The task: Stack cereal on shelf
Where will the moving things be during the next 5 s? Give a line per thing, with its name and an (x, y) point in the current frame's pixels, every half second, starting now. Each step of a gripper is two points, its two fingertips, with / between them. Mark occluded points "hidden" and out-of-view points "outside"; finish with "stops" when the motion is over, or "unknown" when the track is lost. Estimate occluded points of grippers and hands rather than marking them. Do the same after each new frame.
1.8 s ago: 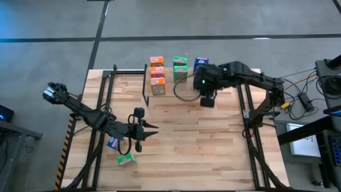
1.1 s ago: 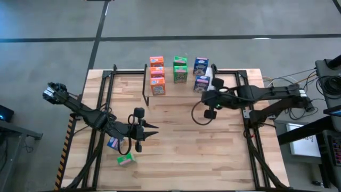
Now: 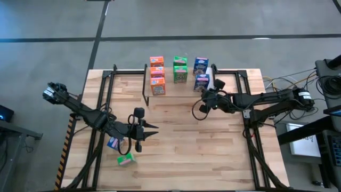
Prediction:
robot's right gripper: (201, 91)/(201, 91) (199, 90)/(199, 90) (199, 87)/(199, 87) (198, 88)/(198, 87) (200, 86)/(200, 86) (199, 86)/(199, 86) (203, 87)/(203, 87) (209, 82)/(209, 82) (207, 81)/(207, 80) (206, 79)/(206, 79) (201, 87)/(201, 87)

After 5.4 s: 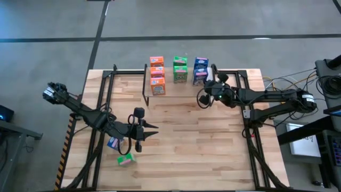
robot's right gripper: (203, 82)/(203, 81) (196, 87)/(196, 87) (192, 83)/(193, 83) (193, 81)/(193, 81) (190, 80)/(190, 79) (191, 76)/(192, 76) (194, 75)/(194, 75) (190, 77)/(190, 77) (191, 70)/(191, 70) (191, 67)/(191, 66) (190, 70)/(190, 70)

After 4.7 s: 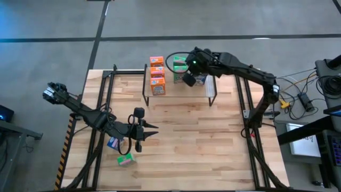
robot's left gripper: (158, 128)/(158, 131) (158, 128)/(158, 131) (158, 128)/(158, 131) (158, 128)/(158, 131) (158, 128)/(158, 131) (157, 128)/(157, 131) (151, 137)/(152, 139) (149, 138)/(151, 139) (122, 143)/(123, 143) (114, 143)/(120, 144) (110, 139)/(119, 142)
robot's right gripper: (190, 67)/(190, 67) (191, 71)/(191, 71) (192, 70)/(192, 70) (193, 71)/(193, 71) (189, 78)/(189, 77) (186, 101)/(186, 101) (188, 102)/(188, 102) (188, 100)/(188, 100) (188, 104)/(188, 104) (196, 104)/(196, 104) (195, 104)/(196, 103)

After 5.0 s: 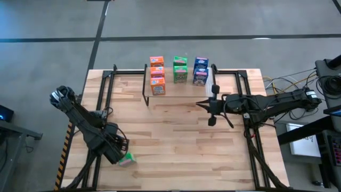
blue cereal box: hidden hidden (119, 140) (143, 126) (165, 108) (175, 97) (182, 98) (185, 93) (187, 87) (185, 86) (182, 88)
robot's left gripper: (110, 139)/(119, 142) (112, 140)/(119, 142) (115, 140)/(120, 141) (136, 124)/(140, 128) (157, 107)/(160, 112) (167, 95)/(170, 101) (178, 95)/(180, 100) (181, 90)/(183, 95) (182, 82)/(184, 87) (179, 85)/(180, 90) (179, 85)/(180, 91)
robot's right gripper: (195, 104)/(196, 103) (196, 104)/(196, 103) (196, 104)/(196, 104) (198, 105)/(198, 105) (203, 110)/(202, 110) (203, 109)/(203, 109) (204, 114)/(204, 113) stops

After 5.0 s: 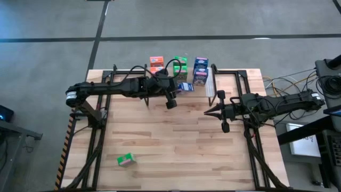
blue cereal box: (182, 88) (184, 89) (187, 87) (190, 85) stops
robot's left gripper: (179, 85)/(180, 91) (181, 86)/(183, 92) (182, 83)/(184, 90) (183, 78)/(186, 85) (183, 77)/(186, 86) (180, 82)/(183, 93) (176, 103)/(177, 114) (163, 105)/(165, 116) (158, 104)/(160, 116) stops
robot's right gripper: (204, 114)/(204, 114) (204, 114)/(204, 114) (204, 114)/(204, 113) (204, 114)/(204, 113) (204, 114)/(204, 113) (204, 113)/(204, 113) (203, 105)/(203, 105) (199, 94)/(199, 94) (194, 80)/(194, 80) (192, 80)/(192, 78) (192, 84)/(191, 73)

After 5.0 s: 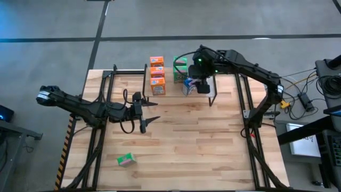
blue cereal box: (190, 85) (190, 85) (190, 85) (191, 86) (192, 86) (194, 87) (198, 89) (200, 88) stops
robot's right gripper: (192, 84)/(191, 73) (192, 85)/(191, 74) (192, 86)/(190, 76) (192, 86)/(191, 79) (194, 87)/(194, 81) (197, 89)/(197, 84) (201, 89)/(201, 84) (202, 88)/(203, 83) (202, 89)/(202, 83) (202, 89)/(202, 81) (199, 80)/(200, 74)

